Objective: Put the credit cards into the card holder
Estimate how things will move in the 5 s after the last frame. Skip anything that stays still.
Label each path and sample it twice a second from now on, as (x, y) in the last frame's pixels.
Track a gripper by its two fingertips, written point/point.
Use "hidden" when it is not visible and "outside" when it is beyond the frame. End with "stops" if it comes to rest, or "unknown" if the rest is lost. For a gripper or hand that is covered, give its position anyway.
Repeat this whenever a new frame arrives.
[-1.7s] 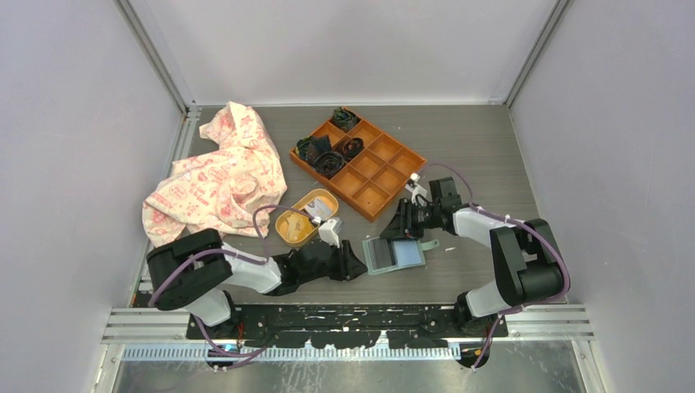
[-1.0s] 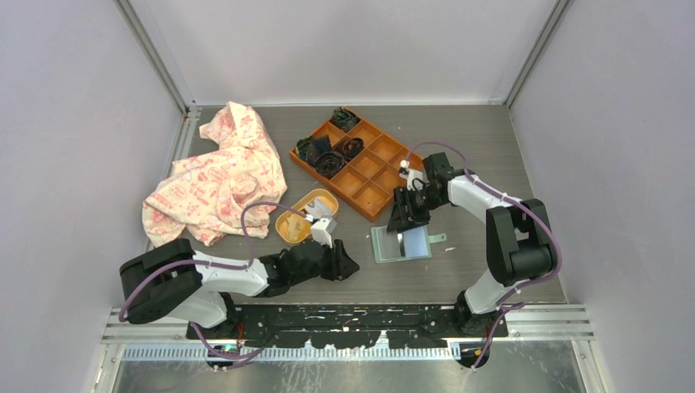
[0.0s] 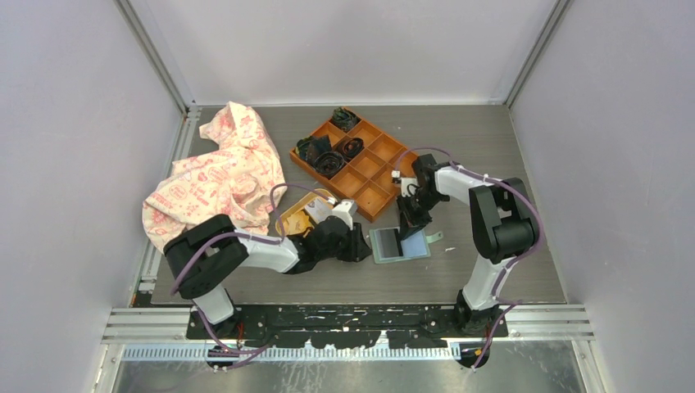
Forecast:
orange compartment tray: (357, 164) (357, 164) (357, 163) (354, 160) (351, 157) (348, 154) (345, 150) (341, 147) stops
robot's left gripper: (363, 249)/(371, 251) (370, 250)/(377, 251) (349, 247)/(359, 251) (314, 223)/(336, 235) (302, 244)/(322, 253) (299, 244)/(319, 251) (291, 244)/(311, 251) (294, 232)/(316, 235) (299, 219)/(315, 219) (289, 216)/(305, 214) (253, 209)/(273, 212)
robot's right gripper: (401, 238)/(401, 238) (392, 240)/(393, 240) (407, 210)/(407, 210) (380, 191)/(396, 173) (368, 217)/(369, 215) (390, 214)/(391, 212) (368, 184)/(369, 182) (371, 203)/(385, 181) (377, 199)/(391, 186) (345, 214)/(355, 193) (310, 219)/(321, 195)

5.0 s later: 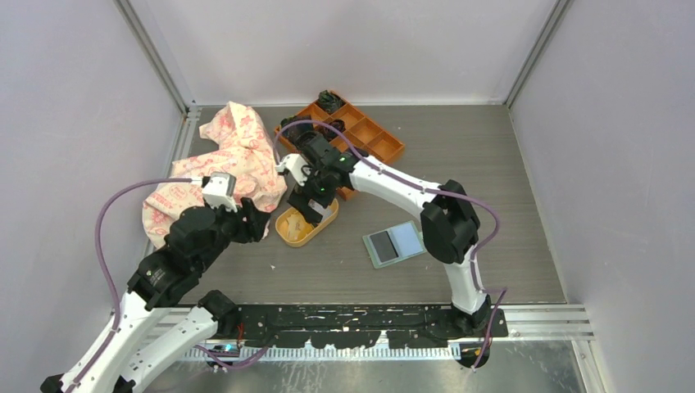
orange credit card: (294, 226) (294, 226) (294, 226) (294, 226) (297, 223) (304, 215) (309, 210) (328, 219) (344, 234) (346, 243) (341, 234)
robot's left gripper: (250, 210)/(270, 213) (231, 219)/(251, 221) (226, 219)/(247, 220) (226, 220)/(247, 220) (226, 220)/(247, 220) (230, 221)/(251, 222) (254, 223)/(274, 229) (296, 233)/(308, 239) (322, 236)/(329, 242) (346, 253)/(346, 254) (343, 244)/(343, 245)
robot's right gripper: (309, 220)/(320, 196) (302, 227)/(314, 203) (299, 237)/(310, 214) (299, 226)/(304, 216) (305, 216)/(306, 216) (309, 208)/(310, 208) (313, 201)/(313, 201) (334, 203)/(334, 203) (349, 225)/(349, 225) (348, 235)/(348, 234) (346, 241)/(346, 231)

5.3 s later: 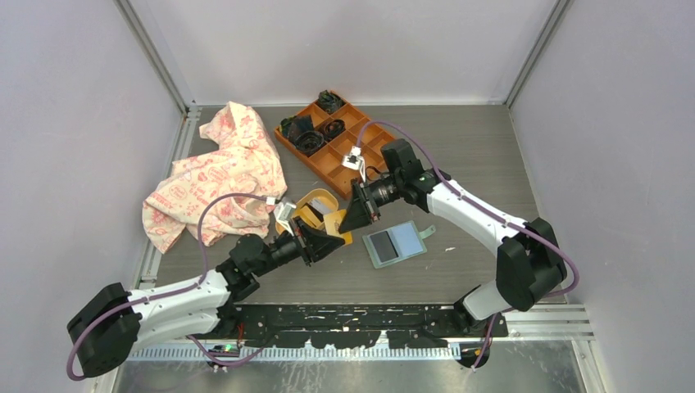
green and blue card holder: (394, 244) (394, 244) (394, 244) (394, 244) (394, 244) (394, 244) (395, 245) (395, 246) (383, 250) (372, 254) (372, 255)
orange credit card: (338, 228) (340, 229) (346, 241) (350, 252) (339, 254) (351, 260) (365, 255) (378, 244) (375, 246) (364, 252) (364, 258)
dark credit card: (383, 246) (383, 246) (383, 246) (383, 246) (383, 246) (383, 246) (384, 246) (384, 247) (372, 253) (362, 257) (362, 257)
robot's left gripper: (344, 239)/(344, 239) (337, 235)/(343, 246) (335, 237)/(339, 242) (343, 247)/(344, 247) (332, 250)/(332, 250) (342, 251)/(343, 252) (358, 249)/(358, 249) (373, 237)/(373, 237) (364, 244)/(365, 244) (358, 246)/(358, 246) (357, 253)/(358, 252)
robot's right gripper: (339, 229)/(339, 227) (341, 229)/(341, 229) (346, 242)/(346, 242) (350, 252)/(349, 249) (381, 240)/(382, 214) (405, 212)/(413, 197) (419, 217)/(422, 209) (421, 232)/(423, 225) (400, 238)/(401, 231) stops

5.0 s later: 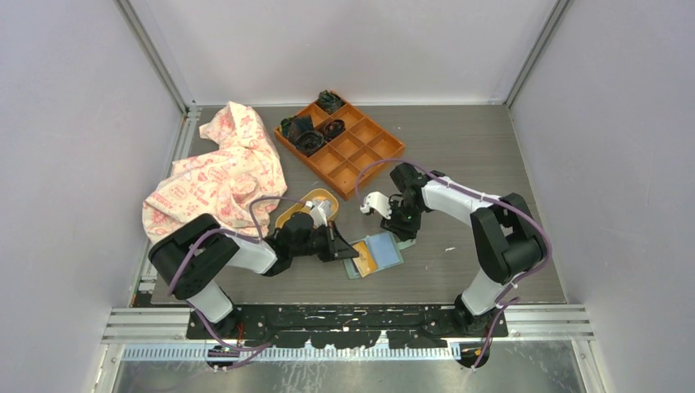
orange credit card: (364, 258) (364, 258) (363, 254) (365, 254) (367, 254) (369, 254) (371, 254) (373, 254) stops
robot's left gripper: (357, 253)/(358, 253) (357, 252)/(357, 252) (356, 249)/(356, 249) (358, 248)/(359, 248) (358, 249)/(359, 249) (360, 251)/(361, 250) (364, 251)/(364, 250) (366, 250)/(367, 250) (369, 249)/(369, 249) stops
robot's right gripper: (402, 239)/(403, 231) (403, 240)/(404, 232) (403, 240)/(404, 232) (403, 240)/(404, 232) (403, 240)/(404, 232) (403, 240)/(403, 232) (403, 240)/(403, 232) (402, 241)/(402, 232) (402, 242)/(402, 232) (395, 233)/(396, 221) (368, 257)/(367, 255)

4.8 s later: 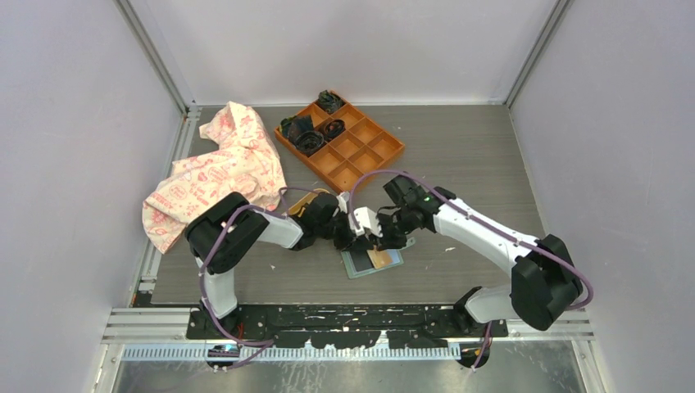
robot's left gripper: (371, 248)/(372, 247) (372, 248)/(373, 247) (373, 247)/(374, 247) (372, 247)/(374, 246) (373, 246)/(376, 244) (364, 246)/(368, 245) (341, 230)/(351, 231) (331, 242)/(343, 244) (352, 261)/(358, 263) stops
robot's right gripper: (377, 249)/(376, 245) (362, 260)/(362, 259) (366, 255)/(366, 253) (370, 253)/(369, 252) (378, 251)/(377, 249) (388, 241)/(387, 236) (384, 234)/(386, 228) (390, 241)/(395, 237) (390, 242)/(396, 238) (383, 241)/(386, 239) (379, 241)/(382, 240)

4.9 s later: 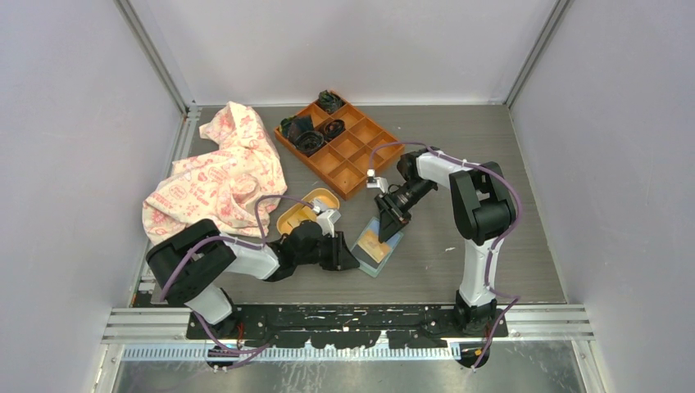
green and blue card holder: (376, 248) (375, 246) (373, 245) (371, 244) (371, 244) (369, 243) (369, 243) (369, 243) (369, 243) (369, 243) (379, 230)
orange credit card: (374, 245) (371, 245) (370, 245) (369, 245) (370, 244) (373, 236) (374, 235) (374, 235) (375, 235) (374, 235) (379, 224)
dark credit card: (368, 255) (367, 254) (367, 254) (366, 253) (366, 253) (366, 253) (366, 253) (366, 253) (366, 253) (366, 253) (370, 239)
robot's left gripper: (354, 262)/(359, 263) (354, 262)/(358, 263) (354, 262)/(358, 262) (347, 254)/(355, 256) (356, 251)/(360, 252) (366, 246)/(369, 247) (367, 243)/(371, 243) (369, 243)/(372, 243) (368, 242)/(371, 243) (362, 245)/(368, 246) (346, 245)/(352, 246)
robot's right gripper: (380, 241)/(382, 241) (378, 240)/(380, 240) (377, 240)/(378, 240) (377, 238)/(377, 238) (378, 235)/(378, 235) (383, 228)/(385, 227) (383, 228)/(389, 226) (384, 231)/(388, 230) (382, 232)/(384, 232) (378, 239)/(379, 238) (383, 227)/(383, 226)

